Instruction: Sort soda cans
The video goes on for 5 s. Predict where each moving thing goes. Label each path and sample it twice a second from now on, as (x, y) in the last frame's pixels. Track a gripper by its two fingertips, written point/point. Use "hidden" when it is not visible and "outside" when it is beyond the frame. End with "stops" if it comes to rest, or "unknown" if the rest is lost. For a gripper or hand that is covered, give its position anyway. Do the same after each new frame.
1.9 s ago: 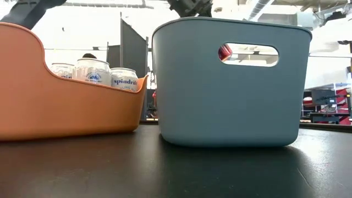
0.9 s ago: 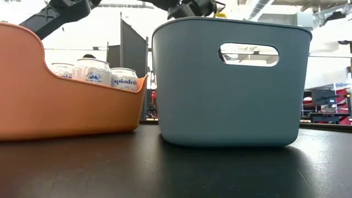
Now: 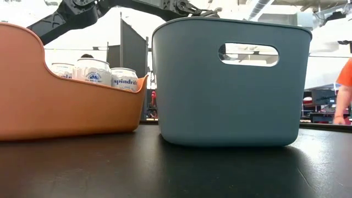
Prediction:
left gripper: (213, 106)/(224, 102) (213, 107)/(224, 103) (213, 107)/(224, 103) (213, 107)/(224, 103) (212, 107)/(223, 103) (212, 107)/(223, 103) (213, 107)/(224, 103) (215, 106)/(228, 101) (212, 103)/(234, 97) (221, 81)/(237, 73) (221, 56)/(231, 48)
right gripper: outside outside (254, 34)/(263, 37) (243, 52)/(253, 57) (232, 70)/(242, 76) (228, 79)/(238, 86) (233, 73)/(243, 80) (252, 36)/(260, 42) (251, 35)/(260, 42) (250, 34)/(259, 41) (247, 41)/(258, 47)

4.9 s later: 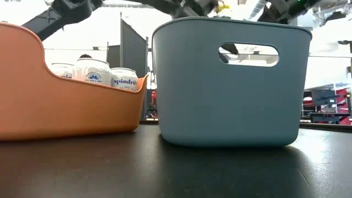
left gripper: (228, 63)/(239, 54) (194, 31)/(202, 24) (159, 26)/(166, 19) (150, 35)/(156, 28) (151, 33)/(157, 26) stops
right gripper: (248, 34)/(259, 40) (245, 71)/(257, 74) (235, 91)/(251, 93) (221, 101)/(237, 105) (219, 105)/(235, 107) (218, 106)/(234, 108) (218, 106)/(233, 109) (217, 107)/(232, 109) (216, 107)/(231, 109) stops

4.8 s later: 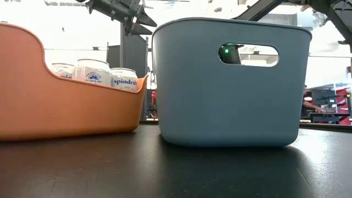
left gripper: (153, 34)/(158, 26) (153, 34)/(158, 26) (153, 35)/(158, 26) (153, 35)/(158, 27) (153, 36)/(158, 28) (152, 37)/(157, 29) (153, 37)/(158, 29) (153, 37)/(158, 28) (156, 39)/(162, 30) (171, 51)/(179, 40) (192, 50)/(197, 37)
right gripper: (214, 107)/(229, 109) (214, 107)/(229, 109) (214, 107)/(229, 109) (212, 109)/(226, 111) (210, 112)/(223, 113) (211, 110)/(222, 111) (209, 108)/(219, 109) (210, 106)/(220, 107) (214, 99)/(224, 100) (220, 74)/(229, 73) (223, 59)/(230, 56)

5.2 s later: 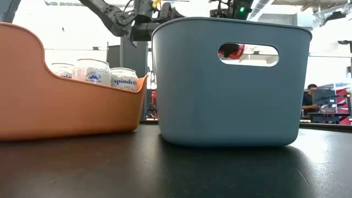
red soda can: (227, 47) (224, 50) (221, 48) (218, 47) (218, 47) (217, 49) (213, 42) (207, 27) (200, 5) (197, 0) (197, 0)
left gripper: (201, 46)/(204, 33) (201, 51)/(207, 37) (203, 49)/(209, 36) (205, 45)/(209, 36) (206, 44)/(210, 37) (205, 46)/(209, 39) (205, 42)/(208, 36) (200, 24)/(201, 22) (191, 0)/(190, 5) (185, 0)/(188, 4) (184, 0)/(188, 3)
right gripper: (223, 56)/(230, 53) (221, 59)/(228, 56) (219, 56)/(227, 52) (217, 53)/(225, 50) (217, 53)/(224, 50) (218, 54)/(224, 45) (216, 37)/(226, 36) (219, 24)/(228, 19) outside outside outside

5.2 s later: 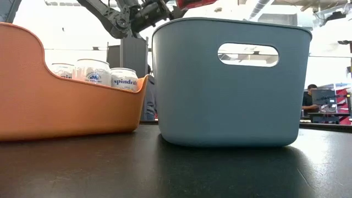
red soda can: (197, 0) (195, 0) (195, 0) (195, 0) (198, 0) (218, 3) (222, 37) (224, 57) (227, 68) hidden hidden
left gripper: (184, 0)/(188, 3) (183, 0)/(187, 2) (183, 0)/(187, 2) (183, 0)/(187, 2) (178, 0)/(191, 2) (170, 0)/(181, 8) (169, 0)/(178, 12) (166, 0)/(175, 13) (154, 0)/(164, 10) (151, 0)/(160, 11) (151, 0)/(160, 12)
right gripper: outside outside outside outside outside (211, 13)/(215, 6) (217, 47)/(223, 43) (221, 64)/(228, 61) (222, 74)/(231, 71) (220, 92)/(229, 90) (218, 102)/(227, 101)

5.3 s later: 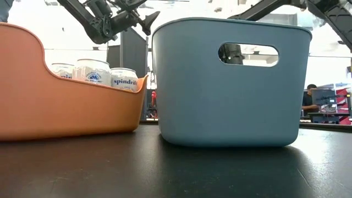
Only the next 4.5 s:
right gripper: (217, 107)/(227, 106) (212, 108)/(223, 107) (207, 108)/(224, 107) (209, 82)/(224, 82) (211, 56)/(224, 57) (213, 29)/(224, 32) (214, 25)/(228, 25) (227, 8)/(237, 6) (219, 15)/(225, 8) (218, 23)/(222, 13)

